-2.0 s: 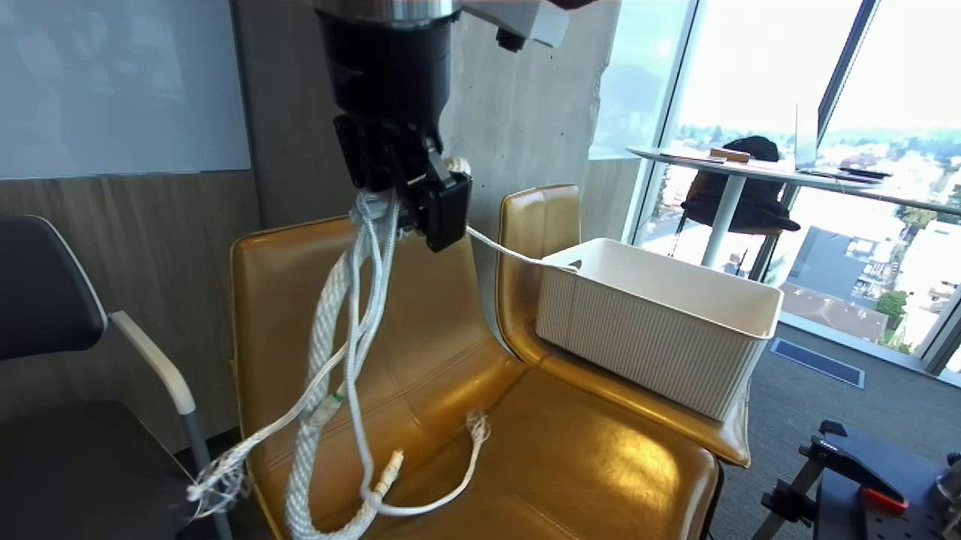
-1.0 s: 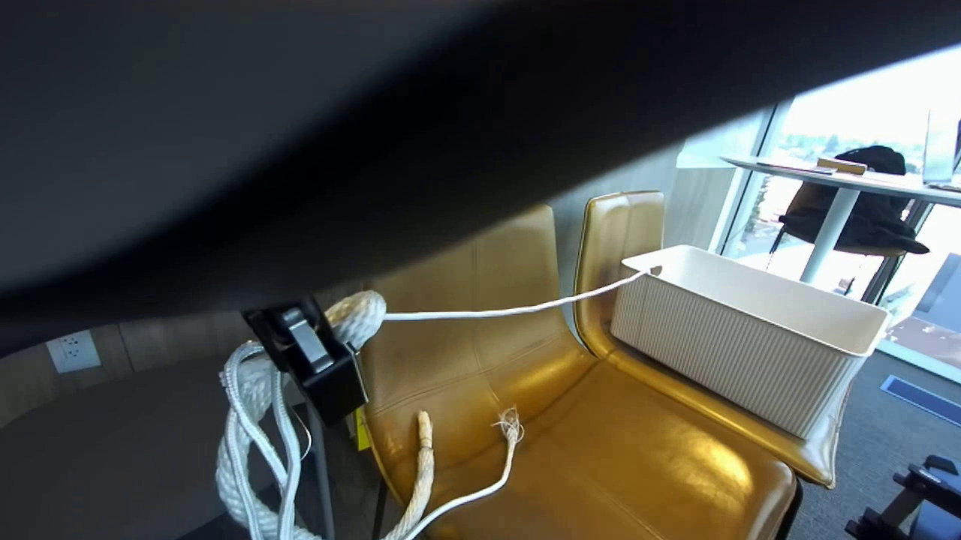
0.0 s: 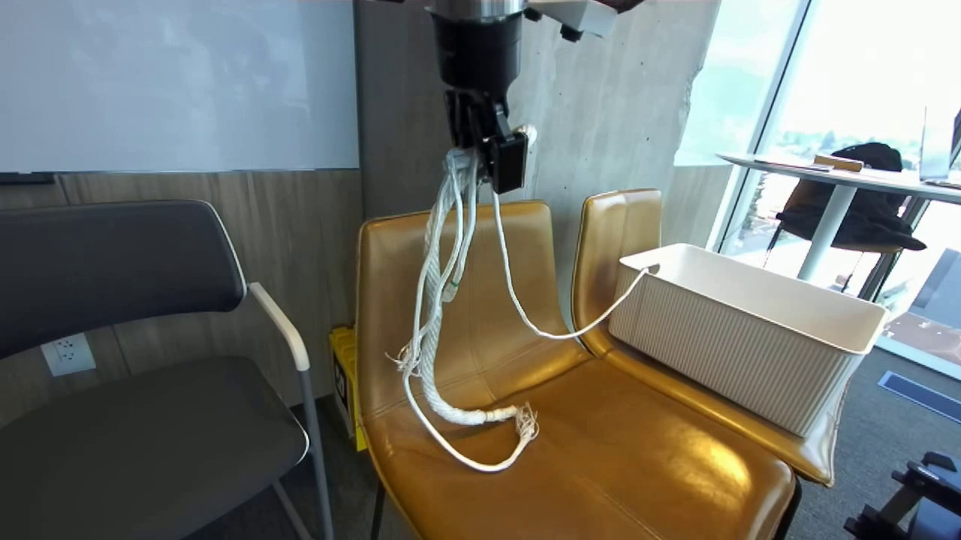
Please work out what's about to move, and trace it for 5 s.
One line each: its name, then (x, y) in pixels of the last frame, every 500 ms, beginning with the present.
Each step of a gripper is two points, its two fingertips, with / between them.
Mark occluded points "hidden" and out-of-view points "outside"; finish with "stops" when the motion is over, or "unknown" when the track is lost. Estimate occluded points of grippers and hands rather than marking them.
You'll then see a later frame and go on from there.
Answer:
thick white braided rope: (451, 300) (503, 312) (533, 338) (567, 419) (576, 445) (579, 457) stops
thin white cord with frayed ends: (444, 342) (473, 349) (497, 369) (523, 413) (529, 424) stops
long thin white cord: (514, 267) (550, 292) (580, 323) (602, 376) (606, 388) (605, 388) (605, 388) (605, 388) (602, 388) (590, 388) (566, 390)
black robot gripper: (475, 166)/(490, 177) (530, 209)/(545, 218) (584, 256)/(598, 264) (605, 299)/(632, 318) (612, 300)/(653, 320) (618, 290)/(672, 310) (621, 292)/(661, 307) (623, 298)/(644, 306) (615, 302)/(621, 307) (557, 333)/(563, 338) (479, 382)/(487, 388)

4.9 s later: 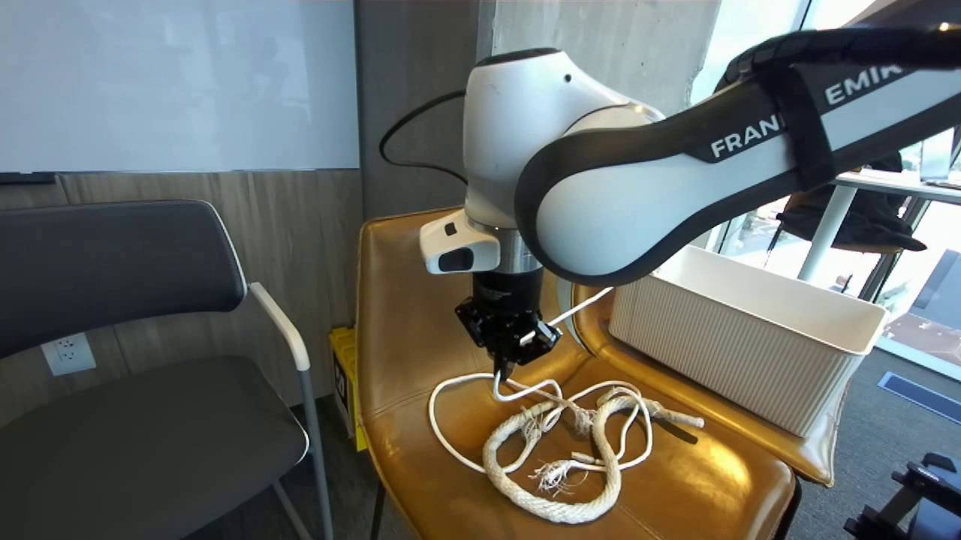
long thin white cord: (575, 388) (542, 395) (541, 399) stops
black robot gripper: (497, 374)/(505, 380) (432, 404)/(441, 412) (426, 412)/(435, 419) (461, 388)/(482, 401) (511, 353)/(547, 373) (565, 318)/(612, 344) (623, 283)/(667, 307) (647, 256)/(689, 279) (648, 251)/(689, 275) (641, 259)/(681, 284) (640, 268)/(672, 288)

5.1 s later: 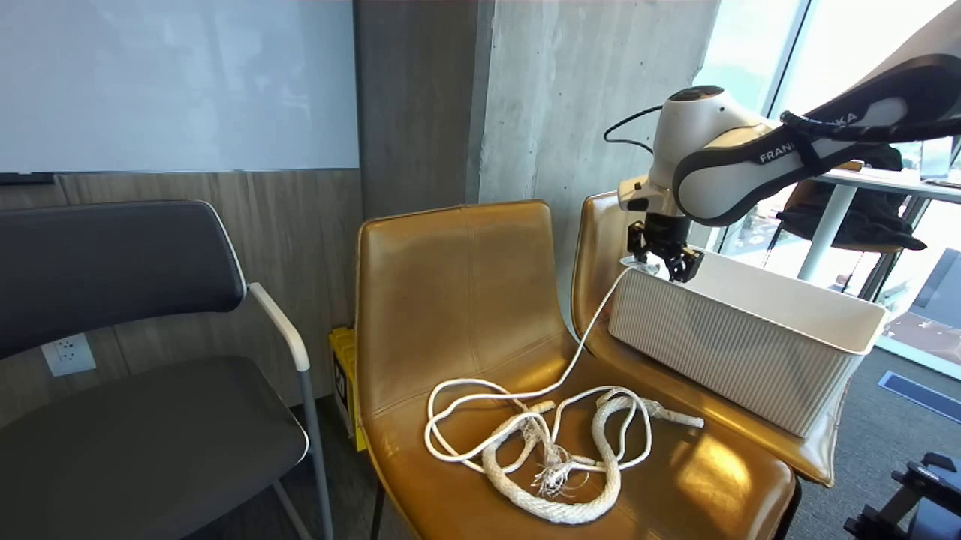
long thin white cord: (545, 402) (545, 402) (545, 401) (549, 394) (548, 388) (547, 397) (548, 412) (547, 421) stops
black robot gripper: (641, 270)/(670, 288) (649, 279)/(657, 283) (638, 271)/(646, 275) (627, 237)/(633, 241) (601, 205)/(609, 211) (584, 260)/(593, 268) (590, 326)/(600, 337) (598, 314)/(618, 342) (612, 277)/(651, 321) (655, 240)/(712, 275) (700, 229)/(765, 256)

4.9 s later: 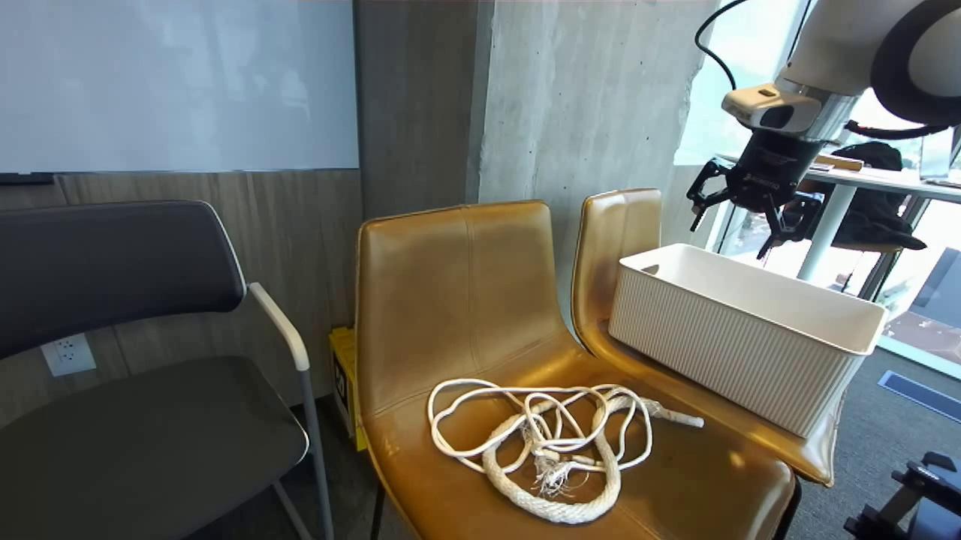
black robot gripper: (692, 229)/(758, 258) (720, 227)/(783, 252) (740, 226)/(803, 248) (742, 242)/(801, 264) (742, 273)/(798, 293) (737, 306)/(792, 326) (735, 330)/(788, 351) (734, 339)/(786, 360) (733, 342)/(779, 361) (742, 348)/(759, 355) (746, 349)/(754, 353)

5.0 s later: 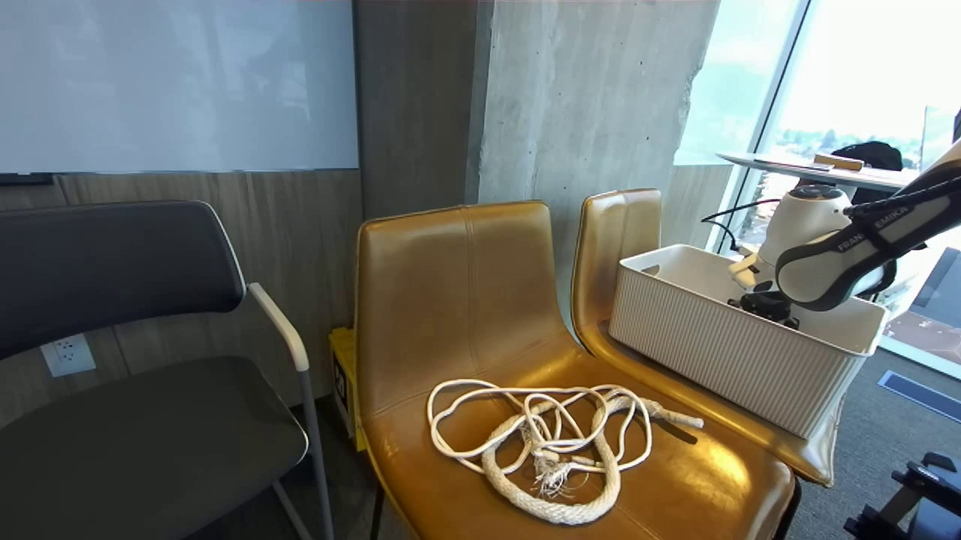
thick white braided rope: (580, 459) (580, 459) (580, 459) (580, 459) (580, 459) (592, 459) (617, 456) (628, 455) stops
thin white cord with frayed ends: (526, 432) (526, 432) (526, 432) (526, 432) (526, 432) (539, 430) (564, 424) (575, 422) stops
long thin white cord: (547, 422) (547, 422) (547, 422) (547, 422) (547, 422) (560, 422) (584, 419) (595, 417) stops
medium-thick white rope: hidden hidden (735, 306) (700, 270) (622, 262) (547, 321) (497, 386) (500, 398) (532, 386) (564, 374) (575, 388)
black robot gripper: (746, 349)/(754, 353) (738, 293)/(747, 296) (722, 236)/(731, 239) (667, 177)/(677, 180) (550, 179)/(562, 183) (419, 230)/(436, 235) (389, 257)/(407, 263) (459, 272)/(474, 278) (557, 296)/(571, 302) (656, 319)/(668, 325) (640, 383)/(673, 395)

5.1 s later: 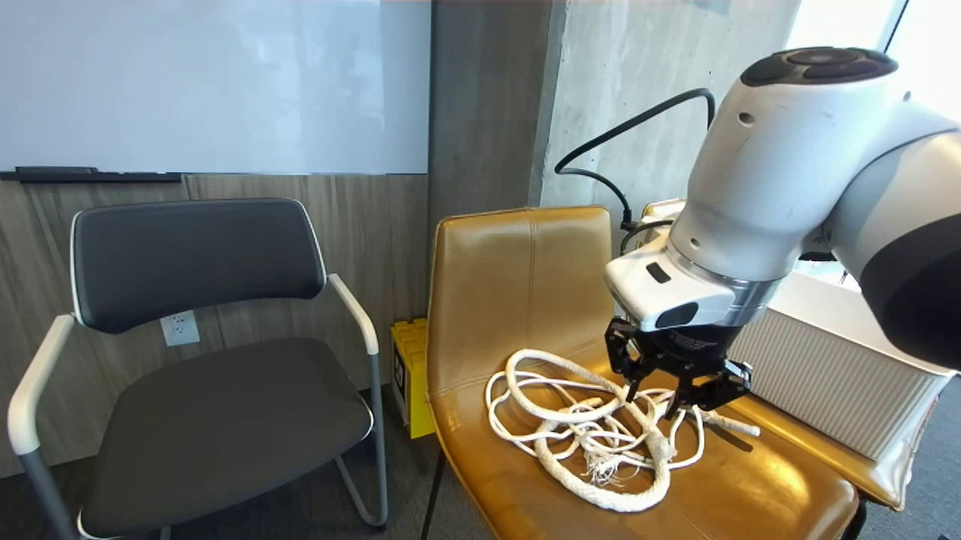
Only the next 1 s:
black robot gripper: (628, 402)/(668, 417) (626, 388)/(700, 420) (626, 388)/(700, 420)

